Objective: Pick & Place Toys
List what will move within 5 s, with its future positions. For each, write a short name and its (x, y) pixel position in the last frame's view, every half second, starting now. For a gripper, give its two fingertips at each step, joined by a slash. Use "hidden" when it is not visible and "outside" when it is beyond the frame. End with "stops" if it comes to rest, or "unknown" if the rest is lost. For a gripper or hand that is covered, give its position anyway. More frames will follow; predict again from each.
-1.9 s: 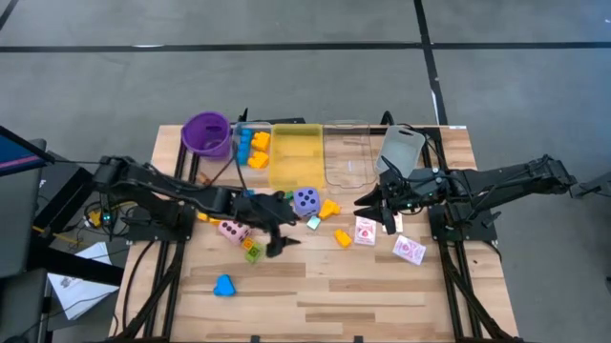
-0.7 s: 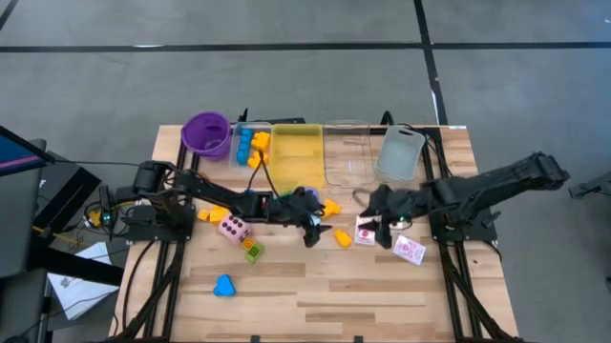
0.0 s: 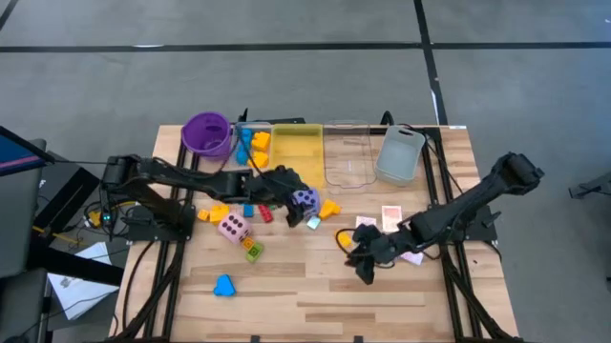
narrow yellow block: (343, 238) (343, 238) (343, 238) (343, 238) (343, 238) (281, 216) hidden hidden hidden (232, 190) (232, 190)
robot's left gripper: (306, 185)/(313, 204) (297, 173)/(303, 193) (296, 175)/(302, 195) (296, 175)/(302, 195) (295, 175)/(302, 195) (295, 173)/(302, 193) (294, 173)/(301, 193) (279, 179)/(283, 201) (221, 185)/(236, 198) stops
robot's right gripper: (344, 265)/(346, 259) (333, 272)/(343, 264) (340, 260)/(351, 248) (340, 246)/(351, 232) (344, 247)/(355, 236) (345, 240)/(347, 238) (330, 231)/(332, 229) (316, 236)/(320, 229) (314, 233)/(321, 222) (314, 236)/(320, 225) (315, 238)/(321, 226)

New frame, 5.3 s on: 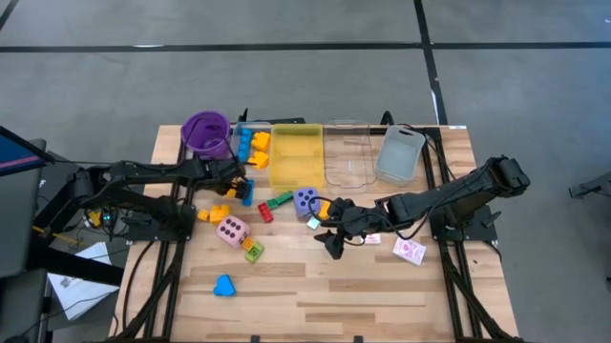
narrow yellow block: (232, 190) (232, 191) (232, 191) (235, 192) (244, 196) (249, 185) (255, 172) (260, 158) stops
robot's left gripper: (225, 185)/(242, 190) (223, 188)/(240, 193) (226, 186)/(238, 190) (230, 189)/(236, 191) (241, 200)/(245, 202) (251, 156)/(256, 158) (252, 150)/(263, 156) (263, 162)/(271, 174) (239, 185)/(243, 202) (230, 211)/(238, 223) (214, 218)/(224, 230)

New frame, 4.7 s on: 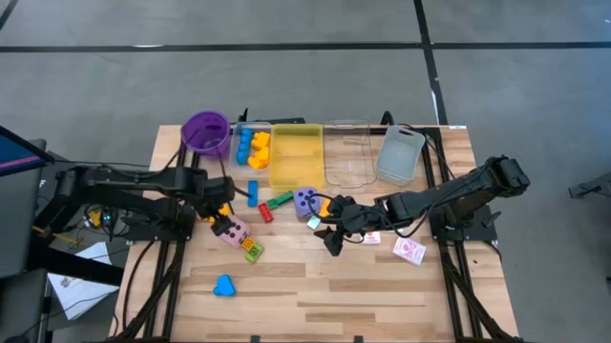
pink die: (233, 231) (240, 231) (254, 233) stops
green and orange number block: (252, 250) (258, 252) (268, 256) stops
robot's left gripper: (216, 216)/(226, 229) (222, 221)/(235, 230) (261, 219)/(269, 225) (249, 219)/(253, 228) (230, 217)/(236, 230) (219, 209)/(225, 224) (213, 208)/(221, 223) (216, 201)/(224, 217) (224, 201)/(232, 216) (214, 202)/(224, 217) (211, 209)/(221, 222)

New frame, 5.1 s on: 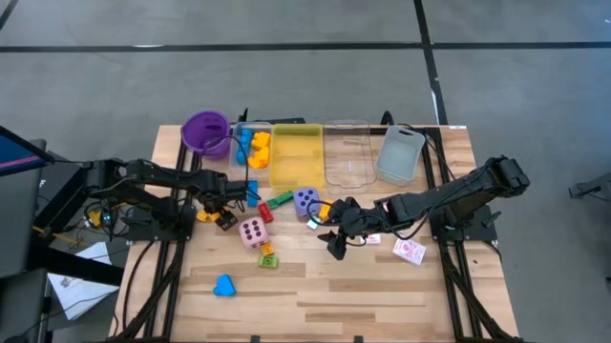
wide yellow block: (217, 212) (219, 212) (238, 200) (249, 174) (247, 170) (245, 167) stops
robot's left gripper: (211, 210)/(221, 223) (216, 212)/(226, 222) (238, 204)/(245, 213) (246, 162)/(257, 169) (235, 146)/(249, 152) (238, 144)/(255, 149) (271, 187)/(276, 197) (268, 238)/(265, 255) (234, 265)/(223, 286) (232, 270)/(220, 289) (229, 272)/(216, 290)

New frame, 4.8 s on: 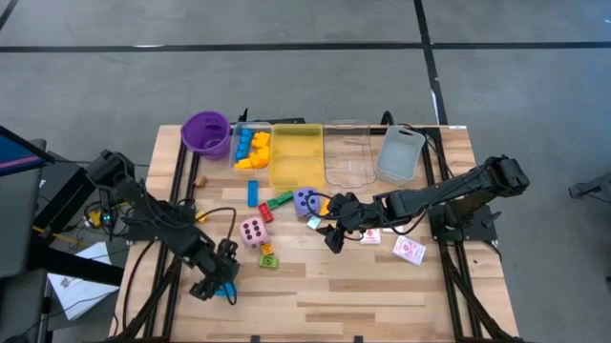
chunky blue block: (224, 286) (224, 287) (224, 287) (224, 288) (224, 289) (225, 289) (226, 290) (228, 290) (230, 290) (233, 295) (236, 304)
robot's left gripper: (230, 270)/(219, 289) (228, 279)/(213, 296) (227, 277)/(211, 294) (232, 284)/(216, 301) (235, 282)/(220, 299) (227, 291)/(211, 307) (224, 288)/(209, 304) (233, 287)/(219, 303) (234, 282)/(222, 298) (241, 291)/(232, 305) (252, 277)/(245, 289)

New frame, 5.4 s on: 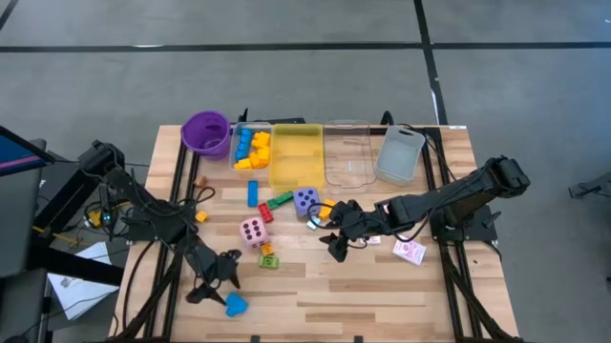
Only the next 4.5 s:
chunky blue block: (236, 305) (236, 305) (236, 305) (238, 302) (242, 293) (247, 274) (251, 219) (254, 174) (255, 167) (256, 160)
robot's left gripper: (239, 290)/(226, 306) (242, 295)/(226, 315) (244, 299)/(229, 321) (245, 293)/(234, 315) (246, 290)/(239, 307) (256, 267)/(253, 286) (262, 205)/(267, 221) (248, 157)/(261, 167) (241, 142)/(254, 149) (249, 142)/(264, 149)
robot's right gripper: (320, 239)/(326, 227) (326, 239)/(332, 227) (326, 239)/(332, 227) (326, 239)/(332, 227) (326, 239)/(332, 227) (323, 239)/(330, 227) (319, 238)/(326, 226) (318, 236)/(323, 224) (313, 228)/(320, 216) (310, 229)/(317, 218)

